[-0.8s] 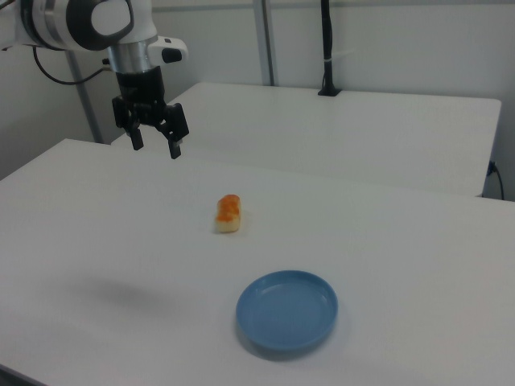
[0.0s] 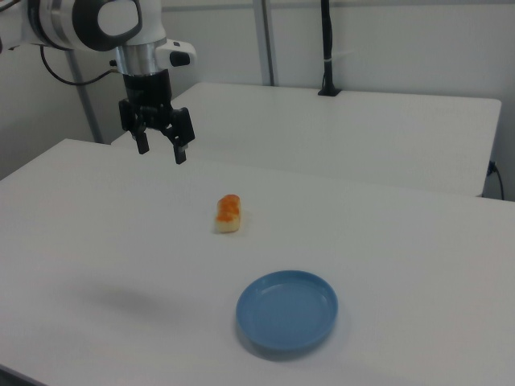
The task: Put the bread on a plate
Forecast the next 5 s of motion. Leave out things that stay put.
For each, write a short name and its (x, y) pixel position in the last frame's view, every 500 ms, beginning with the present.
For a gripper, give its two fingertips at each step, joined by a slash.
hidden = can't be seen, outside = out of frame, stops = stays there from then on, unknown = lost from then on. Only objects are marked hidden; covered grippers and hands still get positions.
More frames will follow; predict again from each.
orange-topped bread: (229, 214) (229, 214) (229, 214) (229, 214) (229, 214) (229, 214) (230, 214) (229, 211) (243, 222) (257, 234) (270, 247)
gripper: (182, 162)/(148, 154) (181, 162)/(148, 154) (191, 170)/(156, 164) (227, 176)/(192, 175) (246, 187)/(213, 189) (247, 207)/(216, 210) (251, 214)/(220, 218) (240, 217)/(226, 219) (244, 187)/(232, 188) (263, 210)/(249, 210) (280, 255)/(264, 253)

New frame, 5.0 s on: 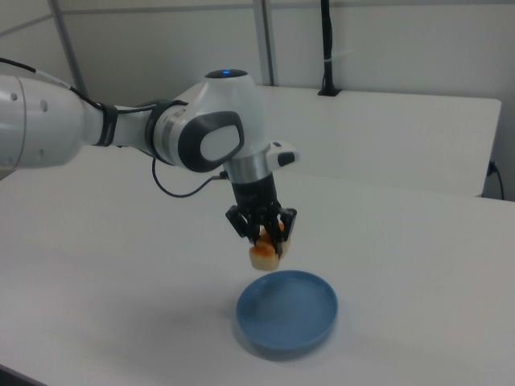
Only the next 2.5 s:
orange-topped bread: (270, 246) (270, 269) (270, 292) (270, 305) stops
gripper: (280, 253)/(264, 252) (294, 292)/(275, 289) (304, 297)/(264, 290) (282, 237)/(243, 229) (197, 156)/(165, 149) (175, 152)/(145, 145)

